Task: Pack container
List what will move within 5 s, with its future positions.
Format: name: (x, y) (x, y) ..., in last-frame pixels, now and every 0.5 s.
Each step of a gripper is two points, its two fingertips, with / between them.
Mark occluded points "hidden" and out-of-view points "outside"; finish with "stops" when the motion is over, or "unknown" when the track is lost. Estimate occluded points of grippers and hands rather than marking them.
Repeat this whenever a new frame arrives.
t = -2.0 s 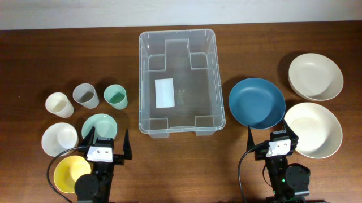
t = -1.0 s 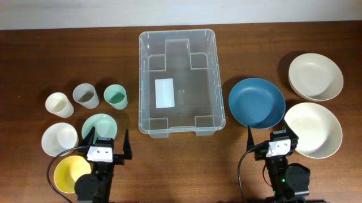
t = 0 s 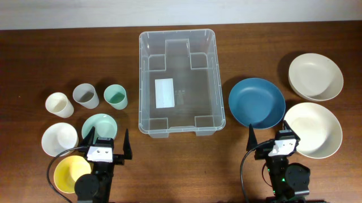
blue bowl: (257, 103) (257, 103) (257, 103) (257, 103) (257, 103) (257, 103) (257, 103) (257, 103) (254, 100) (251, 92) (255, 77)
robot's right gripper: (251, 125)/(281, 122) (261, 94)/(294, 94) (264, 78)/(293, 78) (268, 86)/(293, 88) (263, 91)/(286, 92) (263, 96)/(279, 98) (264, 96)/(279, 98) (263, 97)/(278, 98) (268, 98)/(273, 98) (269, 97)/(269, 97) (277, 78)/(277, 78)

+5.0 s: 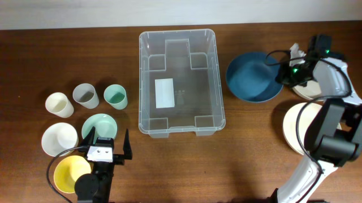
blue bowl: (255, 77) (216, 59) (179, 52) (179, 63) (183, 73) (183, 74) (183, 75) (184, 76) (184, 82) (184, 84) (186, 85)
clear plastic bin: (181, 82) (181, 82) (181, 82) (181, 82) (181, 82) (181, 84) (181, 85) (182, 86) (182, 92) stops
robot's right gripper: (277, 78)/(277, 78) (266, 39)/(266, 39) (205, 40)/(205, 40) (200, 53)/(200, 53) (199, 60)/(206, 58) (197, 92)/(197, 92) (189, 124)/(189, 124) (186, 131)/(186, 131) (189, 138)/(189, 138) (188, 136)/(188, 136) (214, 111)/(214, 111)

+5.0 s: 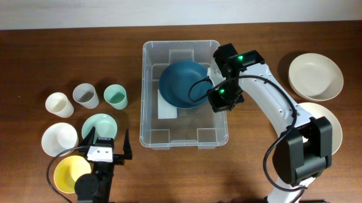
cream bowl: (313, 130) (313, 130) (313, 130) (313, 130) (313, 130) (313, 130) (313, 130) (314, 129) (316, 133) (284, 102) (244, 62)
robot's right gripper: (214, 111)/(214, 111) (214, 106)/(214, 106) (244, 53)/(265, 53) (284, 69)/(311, 83) (276, 95)/(298, 109) (278, 105)/(297, 117) (281, 108)/(293, 116) (286, 113)/(289, 115) (290, 118)/(290, 118) (279, 84)/(279, 84) (204, 77)/(204, 77)

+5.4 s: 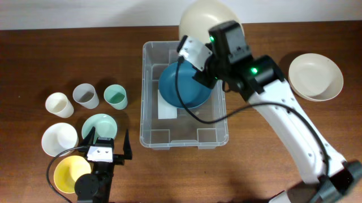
cream bowl: (212, 30) (199, 53) (187, 76) stops
beige bowl: (316, 77) (316, 77) (316, 77) (316, 77) (316, 77) (316, 77) (316, 77) (318, 82) (253, 54) (209, 44) (196, 62)
robot's right gripper: (191, 64)/(191, 63) (176, 92)/(176, 92) (175, 101)/(176, 95) (216, 31)/(233, 21) (283, 56)/(306, 58) (278, 75)/(296, 78) (286, 77)/(291, 78) (290, 77)/(290, 77) (244, 42)/(245, 42) (174, 79)/(174, 79) (175, 99)/(176, 94)

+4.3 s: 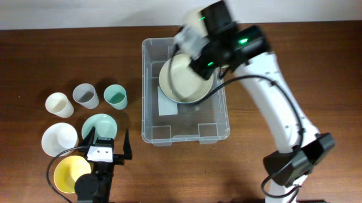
beige bowl: (214, 37) (201, 55) (189, 73) (186, 76) stops
robot's right gripper: (189, 65)/(189, 65) (175, 95)/(175, 95) (178, 93)/(179, 86) (252, 28)/(282, 19) (235, 34)/(235, 34) (202, 53)/(202, 53) (201, 56)/(201, 56) (200, 57)/(200, 57) (202, 50)/(202, 50) (205, 56)/(205, 56) (208, 55)/(208, 55)

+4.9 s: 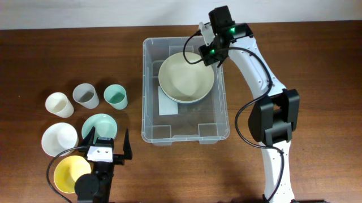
mint green cup: (115, 96) (115, 96) (115, 96) (115, 96) (115, 96) (115, 96) (116, 97) (116, 95) (111, 83) hidden (201, 110)
robot's left gripper: (95, 127)/(127, 129) (95, 131)/(125, 131) (77, 119)/(111, 113) (83, 101)/(116, 95) (83, 100)/(116, 95) (92, 86)/(119, 81) (119, 96)/(140, 94) (128, 97)/(128, 97) (126, 74)/(126, 74) (185, 88)/(186, 88) (212, 116)/(212, 116)
robot's right gripper: (206, 57)/(206, 57) (262, 42)/(289, 49) (272, 56)/(302, 64) (277, 75)/(310, 83) (268, 123)/(299, 130) (261, 126)/(290, 133) stops

